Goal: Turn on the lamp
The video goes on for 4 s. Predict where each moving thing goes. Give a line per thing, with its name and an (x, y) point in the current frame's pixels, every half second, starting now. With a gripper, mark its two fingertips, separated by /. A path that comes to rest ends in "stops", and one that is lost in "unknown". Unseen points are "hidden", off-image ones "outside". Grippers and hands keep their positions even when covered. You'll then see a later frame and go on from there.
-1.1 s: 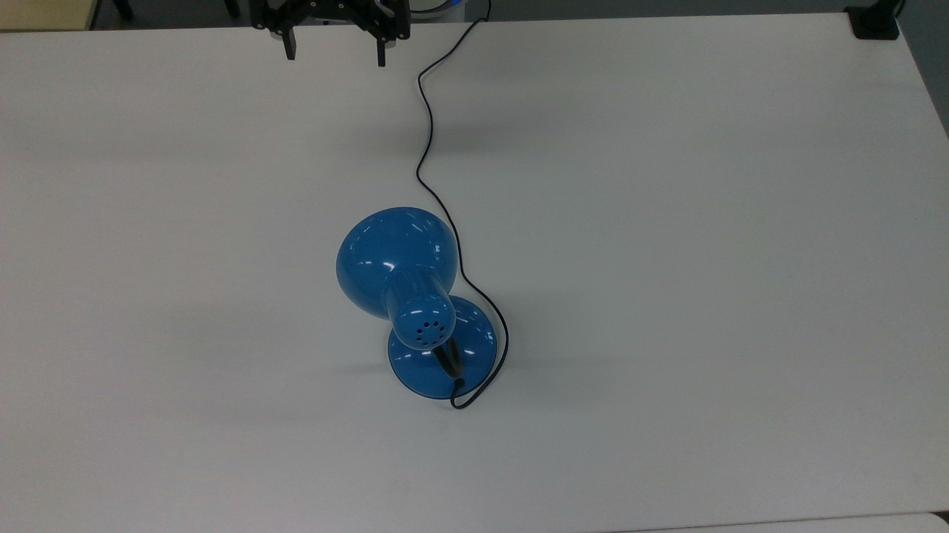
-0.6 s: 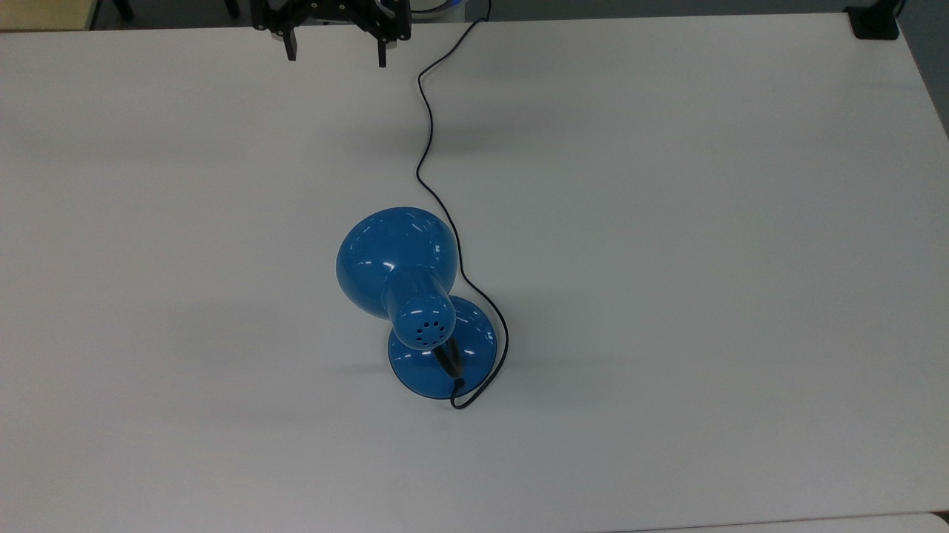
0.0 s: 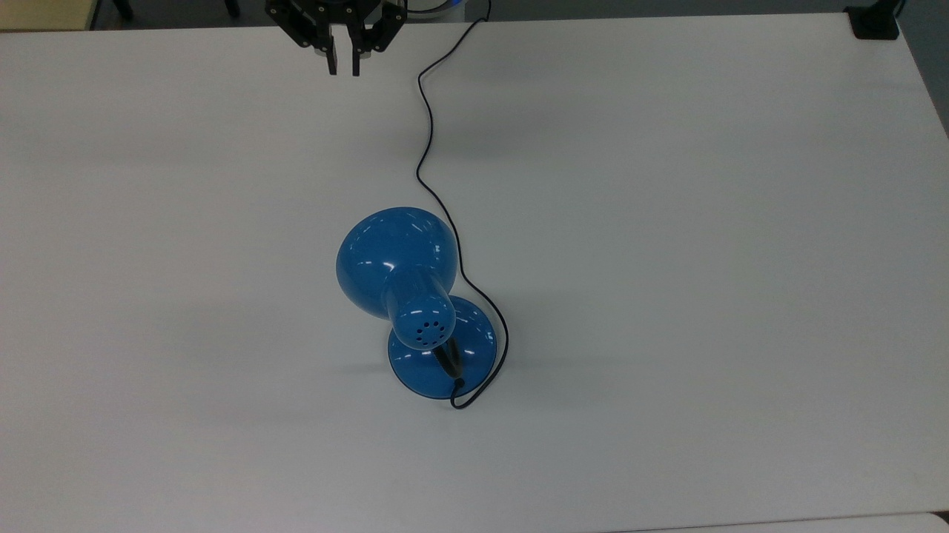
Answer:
black robot gripper: (332, 74)/(356, 76) (367, 134)/(374, 134) (405, 234)/(413, 234) (419, 277)/(426, 277) (427, 305)/(433, 305) (427, 314)/(433, 314) (425, 318)/(430, 318) (424, 320)/(430, 320) (423, 276)/(429, 276)

